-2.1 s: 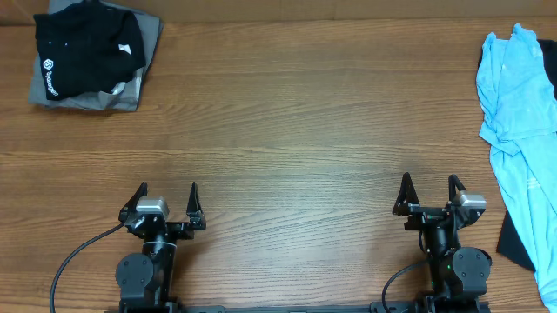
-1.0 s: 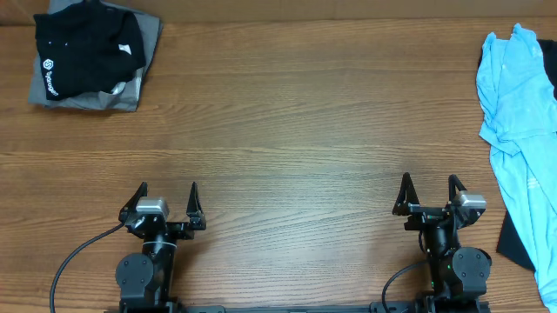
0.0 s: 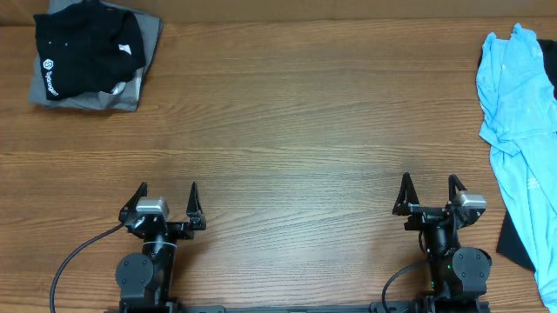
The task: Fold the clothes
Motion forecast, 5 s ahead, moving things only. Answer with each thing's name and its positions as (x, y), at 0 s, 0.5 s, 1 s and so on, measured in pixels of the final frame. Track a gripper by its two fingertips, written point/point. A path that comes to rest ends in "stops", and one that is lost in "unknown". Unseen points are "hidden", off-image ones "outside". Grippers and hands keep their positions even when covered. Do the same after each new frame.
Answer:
robot's right gripper: (406, 175)/(450, 176) (410, 170)/(454, 170) (406, 175)/(446, 163) (460, 112)/(513, 125) (498, 82)/(546, 103) (480, 118)/(522, 133) (491, 109)/(525, 123) (498, 111)/(525, 123) (503, 116)/(518, 123) (506, 107)/(516, 111) (498, 116)/(510, 121)

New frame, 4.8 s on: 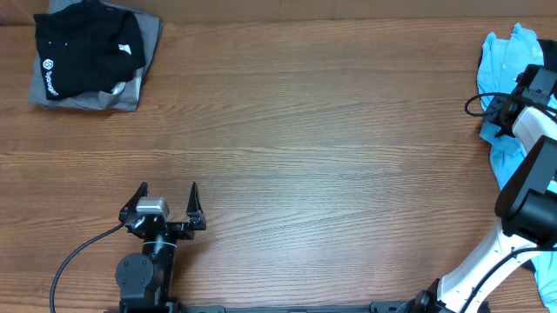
light blue printed T-shirt: (528, 143) (528, 143) (528, 143) (528, 143) (528, 143) (528, 143) (528, 143) (526, 141) (395, 121) (314, 113) (296, 113)
robot's right gripper: (501, 113)/(513, 118) (502, 116)/(508, 118) (508, 112)/(510, 113) (508, 112)/(510, 113) (507, 111)/(511, 112) (508, 110)/(511, 111) (516, 103)/(518, 104) (482, 73)/(482, 73) (295, 32)/(295, 32) (185, 119)/(210, 105) (341, 68)/(382, 73)

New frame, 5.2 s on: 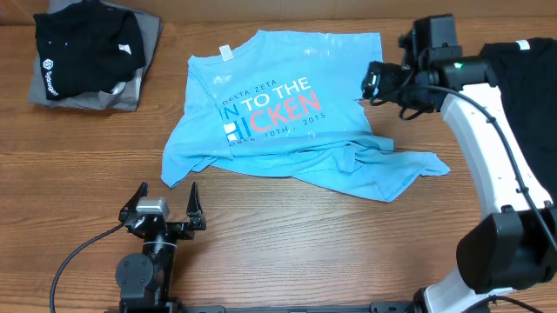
robot's left gripper: (147, 185)/(193, 184) (146, 185)/(193, 184) (145, 186)/(191, 183) (144, 186)/(190, 183) (144, 186)/(190, 183) (144, 186)/(190, 183) (149, 182)/(195, 181) (195, 138)/(231, 145) (231, 134)/(267, 146) (238, 126)/(272, 143) (244, 133)/(271, 151)
robot's right gripper: (363, 89)/(403, 98) (349, 133)/(379, 141) (331, 149)/(355, 155) (339, 150)/(361, 154) (345, 154)/(348, 155) (371, 142)/(371, 142) (421, 120)/(421, 120) stops

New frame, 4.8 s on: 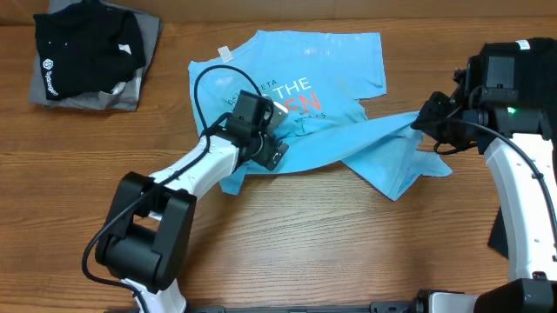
robot's left gripper: (247, 130)/(277, 150) (247, 133)/(267, 147) (250, 135)/(253, 137) (248, 133)/(249, 134) (247, 130)/(250, 132) (248, 131)/(248, 131) (241, 128)/(247, 132) (240, 128)/(247, 133) (237, 130)/(245, 135) (248, 121)/(262, 130) (241, 118)/(255, 126)

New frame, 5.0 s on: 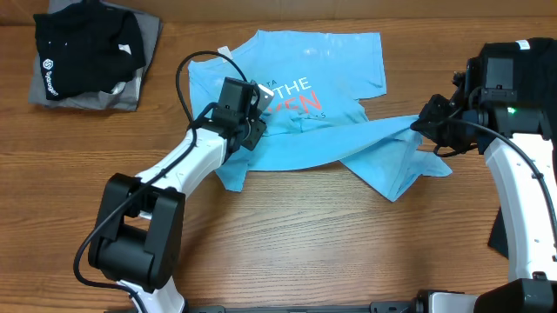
light blue printed T-shirt: (304, 109) (304, 109) (304, 109) (304, 109) (304, 109) (305, 107) (302, 122) (281, 161) (326, 177) (324, 143) (319, 137)
robot's left gripper: (241, 118)/(255, 126) (245, 122)/(258, 130) (247, 123)/(259, 130) (249, 123)/(255, 126) (251, 122)/(251, 122) (225, 83)/(226, 83) (147, 69)/(148, 69) outside outside outside (182, 28)/(222, 33)
robot's right gripper: (421, 125)/(421, 126) (420, 125)/(421, 126) (421, 125)/(421, 126) (420, 125)/(421, 126) (421, 125)/(421, 125) (423, 127)/(423, 127) (464, 119)/(464, 119) outside outside (463, 20)/(464, 20) (424, 31)/(459, 56)

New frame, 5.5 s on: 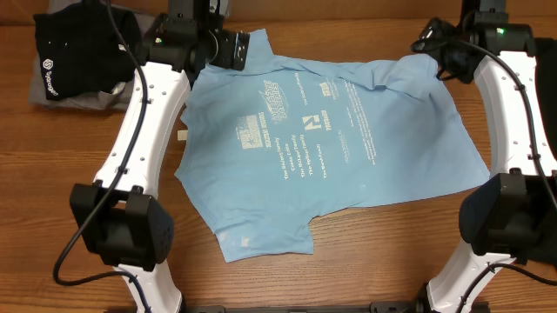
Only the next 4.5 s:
robot's left gripper: (199, 41)/(242, 50) (214, 101)/(252, 105) (215, 102)/(253, 106) (216, 100)/(253, 104) (215, 101)/(253, 105) (215, 101)/(253, 105) (215, 101)/(253, 105) (215, 100)/(252, 104) (216, 94)/(253, 99) (216, 90)/(254, 95)
robot's right gripper: (422, 43)/(452, 62) (394, 66)/(415, 81) (398, 77)/(417, 93) (423, 82)/(438, 95) (414, 87)/(429, 100) (413, 89)/(428, 102) (417, 93)/(424, 98) (429, 87)/(429, 87) (435, 42)/(435, 42) (445, 22)/(455, 36)

